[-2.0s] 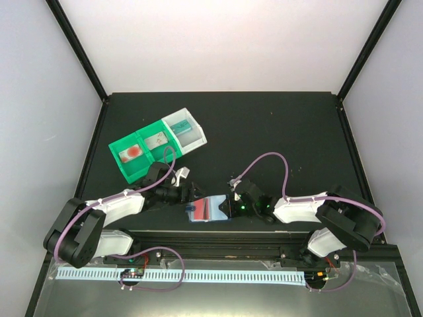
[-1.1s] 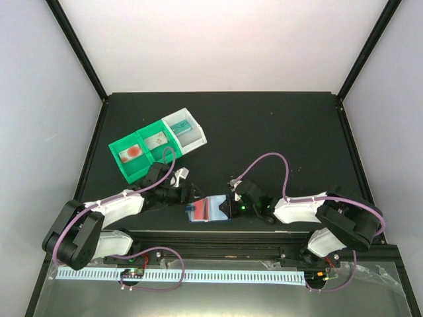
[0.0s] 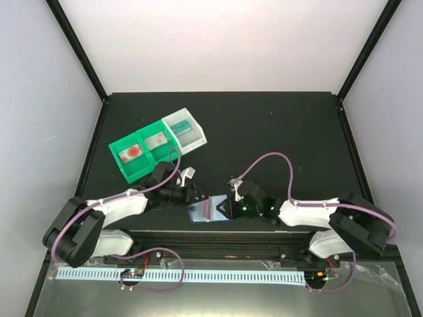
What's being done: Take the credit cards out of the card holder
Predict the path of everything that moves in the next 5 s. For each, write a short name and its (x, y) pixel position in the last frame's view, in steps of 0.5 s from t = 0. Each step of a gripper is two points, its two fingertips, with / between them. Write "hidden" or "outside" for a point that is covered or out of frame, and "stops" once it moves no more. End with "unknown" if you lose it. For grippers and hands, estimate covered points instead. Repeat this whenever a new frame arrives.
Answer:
red and white credit card: (207, 208) (213, 208) (217, 209) (217, 208) (218, 208) (218, 208) (219, 208) (219, 208) (216, 207) (208, 203) (204, 203)
robot's left gripper: (203, 199)/(208, 197) (208, 202)/(213, 200) (212, 200)/(218, 198) (206, 199)/(213, 197) (205, 204)/(212, 202) (205, 204)/(212, 202) (208, 204)/(213, 202) (212, 205)/(213, 205) (211, 203)/(211, 203) (202, 197)/(202, 197) (200, 196)/(201, 196)
robot's right gripper: (217, 208)/(223, 207) (210, 209)/(218, 207) (220, 205)/(228, 204) (222, 204)/(226, 204) (223, 202)/(226, 202) (222, 204)/(224, 204) (222, 205)/(225, 204) (222, 205)/(225, 204) (223, 204)/(225, 204) (225, 204)/(228, 204) (222, 198)/(226, 197)

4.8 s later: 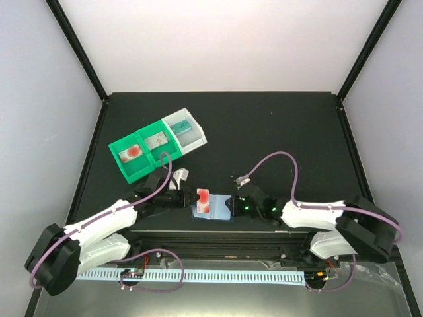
red and white credit card: (203, 201) (207, 209) (210, 214) (210, 202) (209, 189) (210, 175) (208, 168) (205, 167) (203, 167) (201, 168) (198, 164)
robot's left gripper: (199, 197)/(199, 197) (203, 204)/(204, 204) (206, 209)/(206, 209) (205, 209)/(206, 209) (197, 192)/(203, 196) (192, 184)/(195, 183) (195, 178)/(196, 176) (194, 177)/(194, 175) (195, 176)/(195, 176) (192, 178)/(192, 178) (189, 173)/(189, 173)
robot's right gripper: (226, 202)/(229, 202) (219, 205)/(225, 200) (218, 212)/(224, 204) (216, 206)/(216, 205) (218, 195)/(218, 195) (222, 168)/(222, 168) (218, 168)/(218, 168) (217, 165)/(217, 165) (215, 165)/(215, 165) (218, 169)/(220, 172) (224, 173)/(234, 175)

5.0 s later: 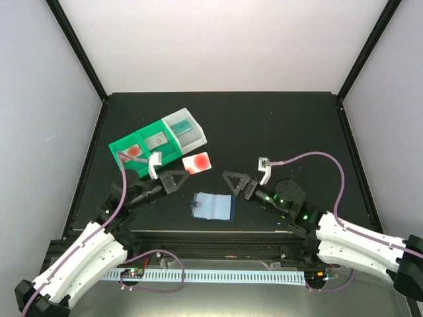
red and white credit card: (197, 163) (170, 156) (154, 154) (138, 153) (129, 151) (129, 150) (130, 149) (130, 149) (130, 150) (130, 152) hidden
robot's left gripper: (188, 173)/(188, 173) (164, 165)/(164, 164) (136, 161)/(136, 161) (128, 156)/(128, 156) (124, 156)/(124, 156) (122, 150)/(123, 150) (124, 149)/(124, 149) (122, 150)/(123, 149) (122, 150)/(123, 148) (118, 149)/(126, 140) (124, 150)/(138, 138)
robot's right gripper: (224, 174)/(234, 176) (232, 187)/(244, 185) (232, 189)/(245, 186) (229, 189)/(243, 184) (232, 187)/(246, 182) (232, 183)/(248, 178) (233, 182)/(249, 176) (233, 181)/(249, 176) (233, 181)/(250, 175) (234, 182)/(251, 176) (236, 183)/(254, 181)

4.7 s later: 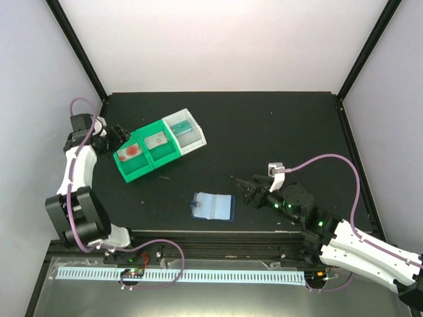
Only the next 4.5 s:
robot's left gripper: (117, 148)/(129, 135) (142, 160)/(156, 151) (170, 183)/(182, 180) (186, 204)/(197, 201) (190, 209)/(198, 206) (195, 209)/(200, 208) (190, 207)/(200, 204) (164, 176)/(184, 175) (149, 171)/(168, 177) (153, 175)/(171, 181)
robot's right gripper: (236, 182)/(253, 177) (230, 188)/(248, 186) (222, 202)/(231, 202) (225, 209)/(231, 209) (227, 208)/(227, 208) (227, 207)/(227, 207) (233, 204)/(235, 204) (232, 179)/(253, 177) (244, 174)/(264, 170) (244, 176)/(264, 171)

